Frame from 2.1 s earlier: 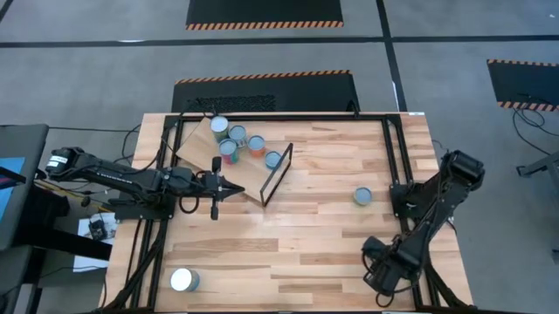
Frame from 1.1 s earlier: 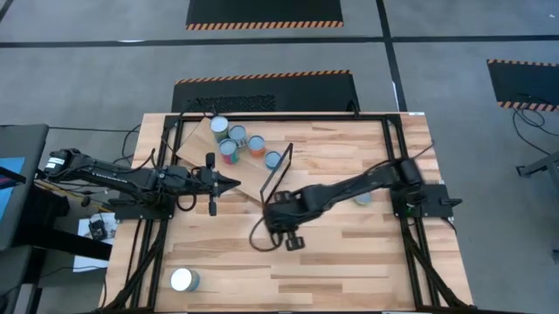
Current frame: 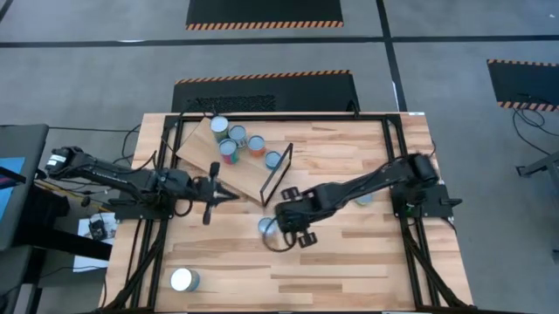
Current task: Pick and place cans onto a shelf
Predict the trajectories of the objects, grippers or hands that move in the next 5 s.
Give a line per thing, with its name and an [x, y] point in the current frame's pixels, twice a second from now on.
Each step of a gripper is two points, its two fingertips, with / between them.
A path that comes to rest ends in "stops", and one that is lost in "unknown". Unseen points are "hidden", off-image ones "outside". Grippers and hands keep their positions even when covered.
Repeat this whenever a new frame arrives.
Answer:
orange-yellow labelled can: [267, 228] [267, 228] [267, 228] [266, 222] [241, 192] [243, 167] hidden hidden hidden [247, 160] [247, 160]
robot's left gripper: [240, 197]/[240, 198] [247, 229]/[246, 230] [262, 231]/[260, 237] [264, 228]/[263, 230] [242, 198]/[242, 199] [248, 169]/[248, 169] [250, 164]/[250, 164] [251, 165]/[252, 165] [251, 163]/[252, 165] [250, 161]/[251, 164] [252, 171]/[253, 174]
robot's right gripper: [288, 225]/[286, 219] [301, 217]/[301, 215] [305, 218]/[304, 217] stops

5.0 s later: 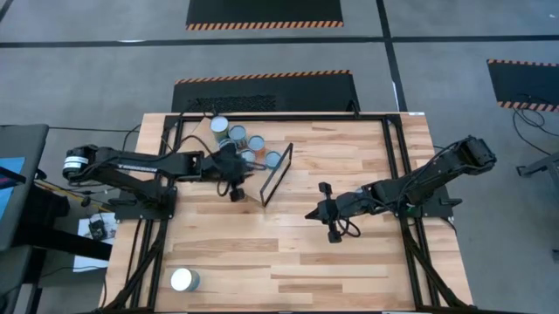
tall green and yellow can: [184, 280] [184, 280] [184, 280] [184, 281] [184, 283] [183, 284] [184, 285] [184, 285] [185, 285] [216, 235] [214, 202]
robot's left gripper: [252, 171]/[253, 174] [223, 224]/[223, 224] [191, 246]/[190, 251] [185, 259]/[184, 266] [184, 266]/[184, 271] [184, 267]/[183, 274] [185, 267]/[184, 275] [186, 267]/[185, 275] [188, 272]/[188, 273] [209, 227]/[209, 227] [197, 166]/[197, 166]

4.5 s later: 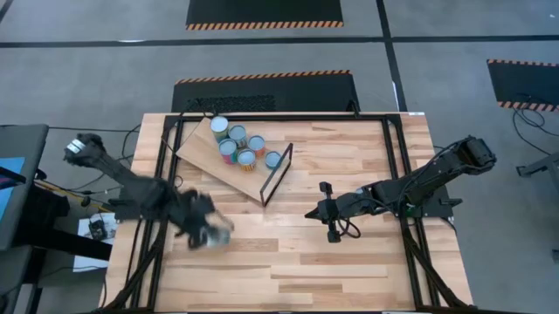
tall green and yellow can: [216, 235] [214, 202] [212, 169] [210, 149] stops
robot's left gripper: [209, 227]/[209, 227] [197, 166]/[197, 166] [197, 145]/[197, 145] [201, 139]/[201, 139] [197, 134]/[199, 136] [208, 132]/[209, 134] [233, 169]/[233, 169] [240, 179]/[240, 180] [241, 184]/[241, 184] stops
robot's right gripper: [305, 218]/[305, 217] [305, 218]/[305, 217] [305, 218]/[305, 217] [305, 218]/[305, 217] [305, 218]/[305, 217] [307, 214]/[307, 213] [318, 212]/[318, 211] [347, 207]/[347, 206] [358, 204]/[361, 199] stops

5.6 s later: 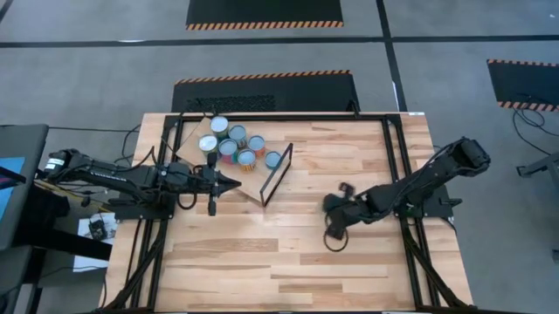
short silver-topped can: [333, 203] [273, 222] [267, 226] [265, 228] [265, 228] [262, 225] [258, 222] [251, 213] [248, 188] [257, 177] [260, 176]
robot's left gripper: [241, 184]/[241, 184] [241, 183]/[241, 184] [241, 184]/[241, 184] [237, 205]/[237, 205] [247, 231]/[247, 231] [261, 234]/[259, 239] [262, 229]/[260, 234] [253, 224]/[253, 224] [250, 191]/[250, 191] [261, 184]/[261, 184] [263, 180]/[263, 180]
robot's right gripper: [326, 212]/[326, 211] [273, 230]/[273, 229] [262, 237]/[262, 234] [272, 224]/[271, 217] [295, 202]/[295, 200] stops

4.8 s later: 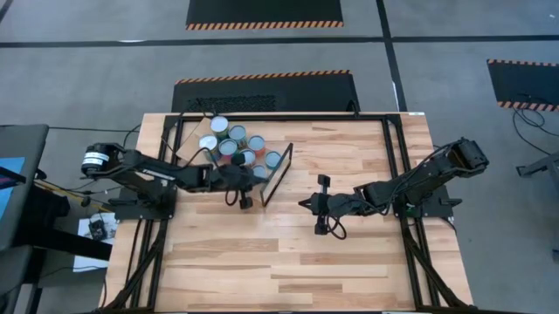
robot's left gripper: [262, 181]/[262, 181] [263, 178]/[264, 180] [262, 182]/[263, 185] [259, 182]/[259, 183] [257, 188]/[257, 188] [251, 193]/[251, 193] [253, 192]/[253, 192] [253, 191]/[253, 191] [257, 191]/[257, 191] [257, 186]/[257, 186] [258, 181]/[258, 181]

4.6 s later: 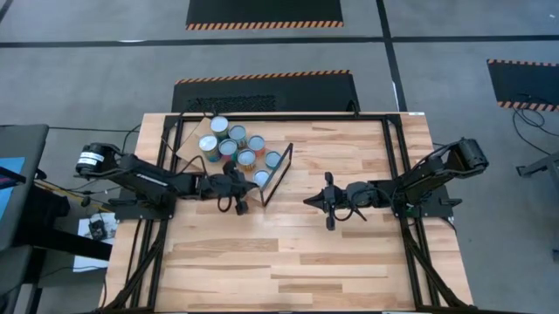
robot's left gripper: [257, 185]/[257, 185] [259, 184]/[259, 184] [260, 187]/[260, 187] [260, 186]/[260, 186] [261, 186]/[261, 186] [260, 186]/[260, 186] [264, 188]/[264, 188] [265, 185]/[265, 185] [262, 182]/[262, 182] [252, 184]/[252, 184] [240, 193]/[240, 193]

